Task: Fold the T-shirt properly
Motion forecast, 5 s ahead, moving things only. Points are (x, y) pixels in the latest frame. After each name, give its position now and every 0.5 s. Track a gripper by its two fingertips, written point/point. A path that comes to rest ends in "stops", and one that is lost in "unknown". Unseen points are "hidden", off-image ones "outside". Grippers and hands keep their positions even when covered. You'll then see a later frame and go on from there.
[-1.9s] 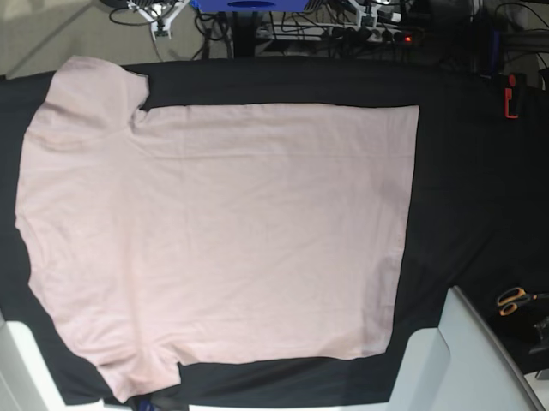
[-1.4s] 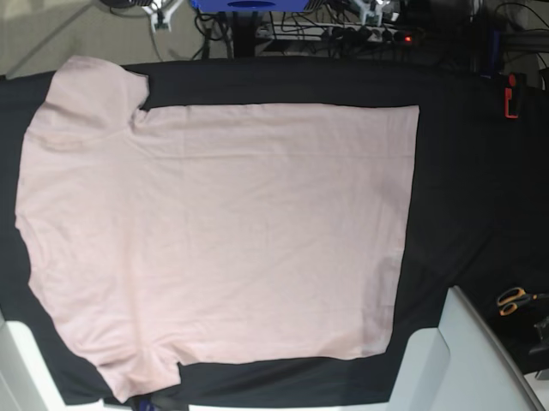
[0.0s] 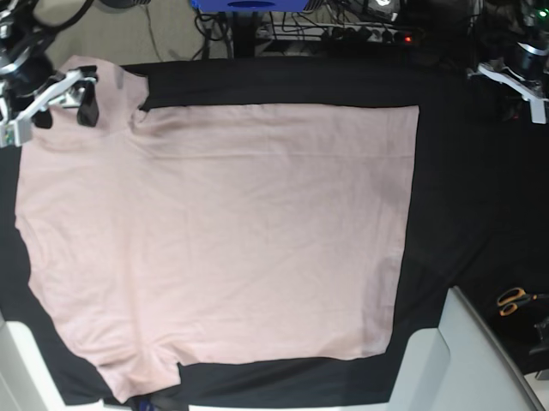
pale pink T-shirt: (206, 229) (206, 229) (206, 229) (206, 229) (206, 229) (206, 229) (206, 229) (206, 230) (205, 230) (205, 238) (206, 250)
robot's left gripper: (501, 116)/(501, 116) (494, 107)/(486, 107) (481, 101)/(480, 101) (489, 113)/(478, 115) (485, 119)/(474, 122) (461, 116)/(441, 124) (422, 122)/(403, 129) (397, 122)/(394, 123) (394, 123)/(393, 123) (396, 145)/(395, 145) (398, 193)/(398, 194)
robot's right gripper: (88, 129)/(51, 129) (54, 114)/(29, 99) (68, 105)/(45, 89) (78, 104)/(60, 94) (73, 97)/(72, 97) (73, 97)/(72, 97) (73, 97)/(73, 96) (74, 97)/(73, 96) (67, 106)/(66, 106) (45, 143)/(44, 143) (49, 182)/(48, 181)

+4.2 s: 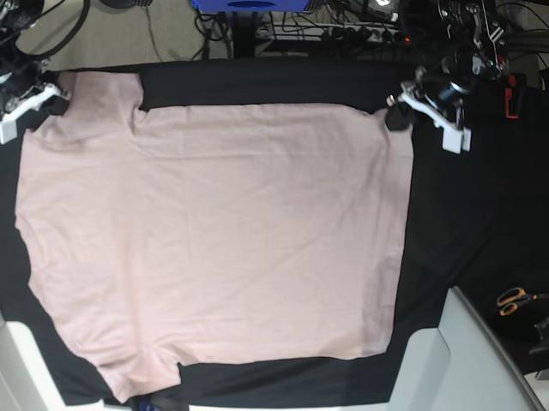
pale pink T-shirt: (205, 230) (206, 243) (206, 255) (207, 265) (208, 271) (209, 275) stops
robot's left gripper: (392, 128)/(391, 129) (393, 164)/(392, 164) (401, 207)/(400, 207) (403, 223)/(402, 223) (400, 236)/(399, 236) (381, 254)/(380, 254) (383, 266)/(382, 267) (387, 266)/(384, 268) (458, 243)/(431, 258) (453, 170)/(423, 180) (445, 160)/(416, 171)
robot's right gripper: (60, 116)/(59, 115) (39, 158)/(38, 158) (54, 199)/(53, 198) (63, 222)/(62, 222) (71, 247)/(70, 246) (65, 276)/(64, 276) (71, 279)/(70, 279) (70, 287)/(61, 281) (13, 252)/(1, 233) (30, 210)/(30, 185) (35, 220)/(35, 207)

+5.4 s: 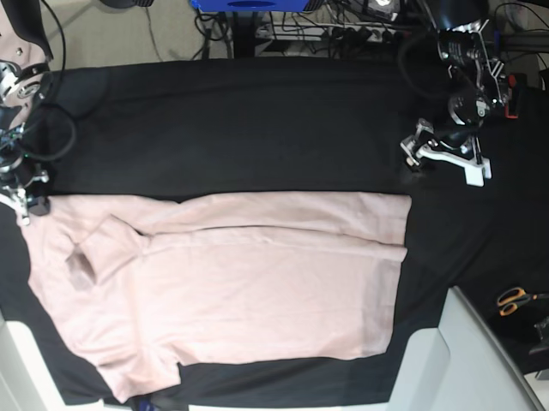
pale pink T-shirt: (209, 279) (209, 279) (209, 279) (209, 279) (213, 257) (220, 220) (220, 208) (220, 195) (220, 185) stops
robot's left gripper: (428, 164)/(403, 181) (423, 200)/(402, 221) (396, 218)/(375, 238) (385, 219)/(384, 220) (397, 197)/(396, 198) (405, 136)/(404, 136) (407, 116)/(407, 117) (408, 102)/(407, 102) (409, 102)/(408, 103) (409, 102)/(408, 102) (447, 87)/(431, 95)
robot's right gripper: (40, 212)/(40, 211) (40, 210)/(40, 209) (40, 210)/(40, 209) (39, 210)/(39, 209) (26, 193)/(26, 192) (26, 166)/(25, 165) (30, 128)/(30, 127) (34, 113)/(34, 112) (34, 113)/(33, 112) (34, 112)/(34, 111) (26, 108)/(16, 85)

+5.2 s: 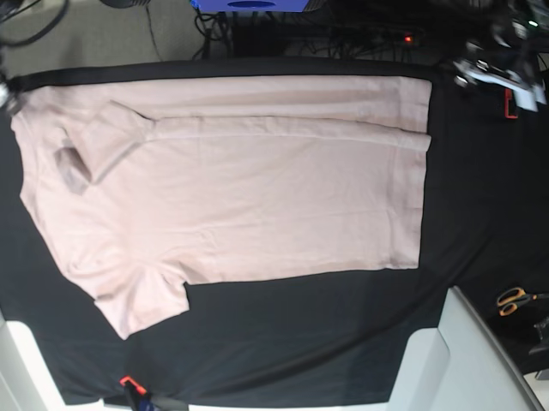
robot's left gripper: (485, 91)/(466, 102) (514, 178)/(491, 183) (513, 158)/(490, 164) (510, 159)/(487, 164) (509, 159)/(486, 164) (504, 152)/(482, 159) (505, 158)/(483, 165) (505, 158)/(483, 165) (504, 157)/(483, 165) (505, 153)/(483, 160) (505, 152)/(483, 159)
robot's right gripper: (8, 116)/outside (22, 254)/(1, 240) (56, 245)/(32, 234) (48, 236)/(47, 236) (41, 235)/(40, 235) (40, 238)/(39, 237) (43, 212)/(42, 212) (55, 172)/(48, 169) (76, 272)/(54, 264) (96, 262)/(75, 252) (76, 252)/(55, 241)

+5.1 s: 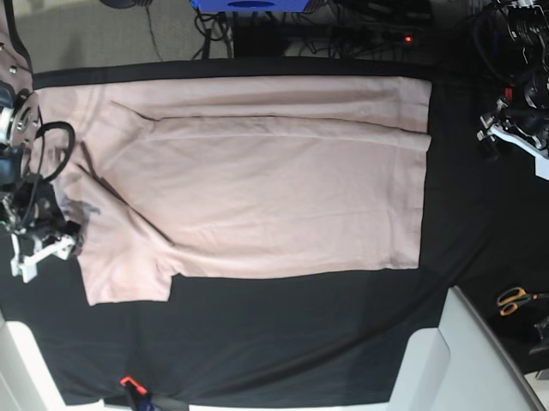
robot's left gripper: (505, 152)/(483, 159) (505, 154)/(483, 161) (502, 210)/(475, 218) (447, 241)/(408, 255) (410, 258)/(370, 271) (401, 256)/(401, 256) (409, 269)/(409, 269) (411, 272)/(410, 272) (410, 268)/(410, 268) (408, 264)/(408, 264) (422, 246)/(421, 246)
robot's right gripper: (78, 252)/(58, 242) (85, 252)/(76, 247) (83, 250)/(82, 249) (83, 248)/(83, 248) (83, 248)/(83, 248) (79, 245)/(79, 244) (72, 273)/(72, 273) (88, 294)/(87, 294) (87, 305)/(86, 305) (86, 292)/(86, 292) (78, 270)/(77, 270)

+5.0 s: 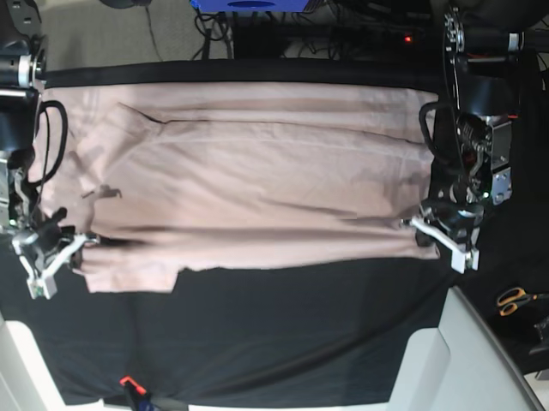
pale pink T-shirt: (227, 177) (227, 168) (226, 160) (224, 151) (224, 145) stops
robot's left gripper: (422, 246)/(421, 246) (420, 228)/(420, 228) (419, 216)/(418, 216) (415, 189)/(414, 189) (418, 182)/(417, 182) (416, 173)/(416, 173) (421, 170)/(421, 170) (420, 154)/(419, 154) (419, 159)/(419, 158) (411, 161)/(410, 161) (428, 169)/(406, 166)
robot's right gripper: (78, 270)/(77, 270) (73, 244)/(72, 244) (60, 233)/(59, 233) (59, 214)/(59, 214) (52, 197)/(51, 197) (55, 176)/(54, 176) (59, 167)/(59, 167) (58, 168)/(58, 168) (59, 163)/(58, 163) (59, 162)/(58, 162) (36, 187)/(12, 179)

